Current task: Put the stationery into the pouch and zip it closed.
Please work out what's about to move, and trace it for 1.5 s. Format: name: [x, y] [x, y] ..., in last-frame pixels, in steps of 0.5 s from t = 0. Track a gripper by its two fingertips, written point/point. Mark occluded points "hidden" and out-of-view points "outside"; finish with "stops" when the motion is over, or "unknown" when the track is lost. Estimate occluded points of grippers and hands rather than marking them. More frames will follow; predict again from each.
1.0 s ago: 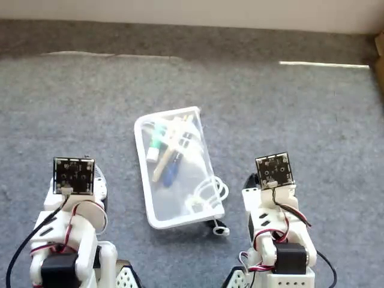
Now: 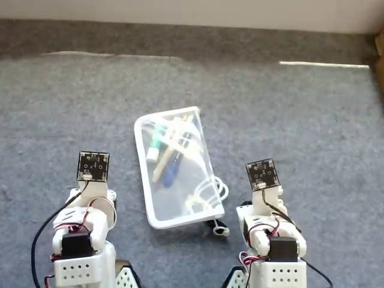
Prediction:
left gripper: [101, 198]/[95, 198] [101, 210]/[95, 210] stops

